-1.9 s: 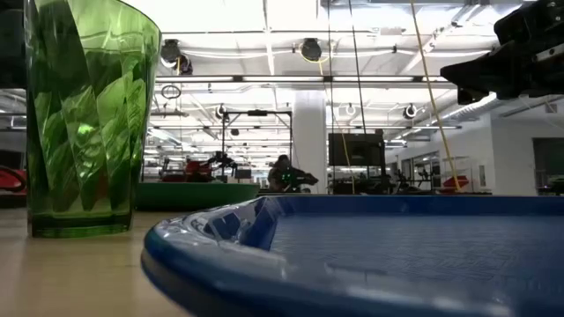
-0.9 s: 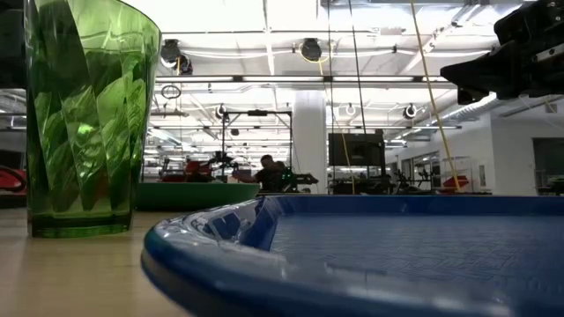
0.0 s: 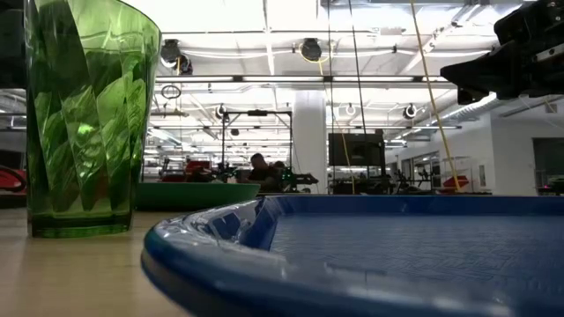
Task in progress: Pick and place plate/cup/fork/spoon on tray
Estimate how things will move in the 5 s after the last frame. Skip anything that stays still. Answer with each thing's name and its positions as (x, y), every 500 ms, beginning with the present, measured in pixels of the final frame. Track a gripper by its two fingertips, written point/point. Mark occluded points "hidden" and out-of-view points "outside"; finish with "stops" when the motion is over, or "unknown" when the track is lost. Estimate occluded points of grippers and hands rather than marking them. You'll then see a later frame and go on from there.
robot's left gripper: (135, 67)/(133, 66) (135, 67)/(133, 66) (135, 68)/(133, 66) (135, 67)/(133, 66) (135, 55)/(133, 53) (126, 8)/(124, 4) outside outside outside outside (70, 40)/(20, 16)
robot's right gripper: (441, 77)/(441, 77) (459, 3)/(459, 3) outside outside outside (365, 10)/(365, 10) (353, 46)/(353, 46) (361, 36)/(361, 36) (373, 20)/(373, 20) (373, 18)/(373, 18) (370, 14)/(370, 14)

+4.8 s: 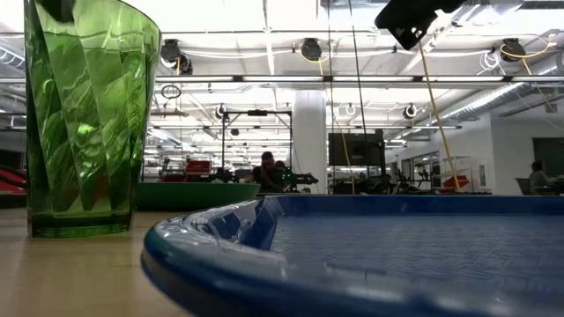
green translucent cup: (90, 114) (91, 114) (114, 100) (120, 83) (143, 86) (141, 93) (150, 97) (158, 82) (166, 67) (253, 52) (339, 37)
robot's left gripper: (68, 28)/outside (60, 43)/(53, 41) (77, 39)/(74, 38) (80, 18)/(74, 16) (104, 35)/(101, 34) (107, 38)/(103, 38) (121, 40)/(115, 39) (142, 44)/(128, 43) (190, 27)/(147, 34) outside outside
robot's right gripper: (372, 17)/(372, 17) outside outside outside (198, 7)/(197, 5) (204, 22)/(203, 19) (211, 33)/(208, 28) (213, 43)/(213, 42) (219, 26)/(219, 26) (257, 0)/(257, 0) outside

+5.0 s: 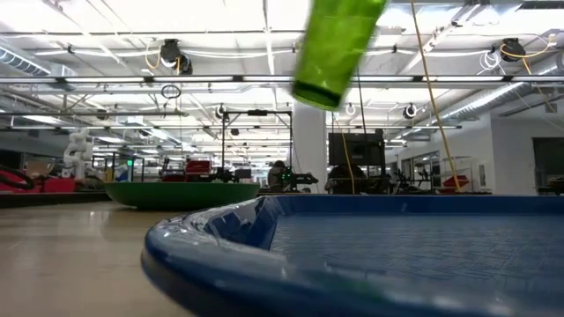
green translucent cup: (339, 37) (453, 45) (547, 48) (554, 33) hidden hidden hidden hidden hidden hidden hidden

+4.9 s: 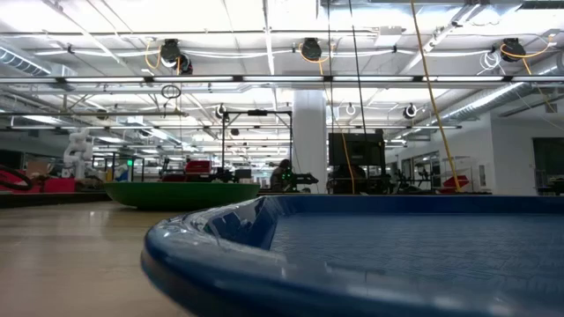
green plate: (182, 195) (182, 195) (182, 195) (182, 195) (182, 195) (182, 195) (166, 192) (214, 131) (258, 41) (361, 31) (446, 47)
robot's left gripper: outside (231, 34)/(245, 14) (192, 118)/(193, 118) (166, 160)/(154, 173) (161, 185)/(147, 202) (158, 191)/(149, 202) (154, 196)/(153, 196) (203, 121)/(202, 122) (233, 2)/(233, 2) outside outside

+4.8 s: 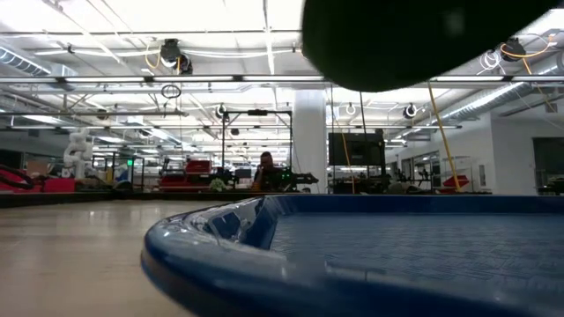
green plate: (423, 25) (480, 81) (498, 134) (504, 146) (508, 151) (509, 168) (509, 188) (509, 188) (509, 188) (525, 188) (527, 188)
robot's left gripper: outside (546, 6)/(546, 6) outside outside outside outside (458, 65)/(459, 64) (405, 166)/(408, 167) (358, 180)/(359, 182) (450, 189)/(456, 190) (474, 181)/(480, 182)

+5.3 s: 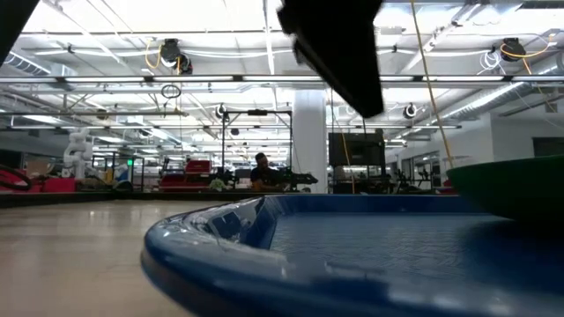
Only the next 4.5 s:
dark fork: hidden hidden hidden hidden hidden hidden hidden (393, 175) (381, 114) (376, 56)
robot's left gripper: (374, 119)/(376, 118) (267, 108)/(269, 110) (229, 164)/(229, 167) (247, 108)/(248, 108) (248, 79)/(249, 78) (261, 70)/(263, 68) (262, 69)/(263, 67) (262, 69)/(264, 67) (283, 60)/(284, 57) (336, 56)/(344, 44)
robot's right gripper: outside (395, 24)/(398, 27) (393, 124)/(397, 125) (388, 156)/(397, 156) (389, 181)/(399, 180) (396, 192)/(404, 190) (406, 197)/(406, 197) (389, 160)/(389, 160) (367, 90)/(367, 90) (366, 27)/(367, 27)

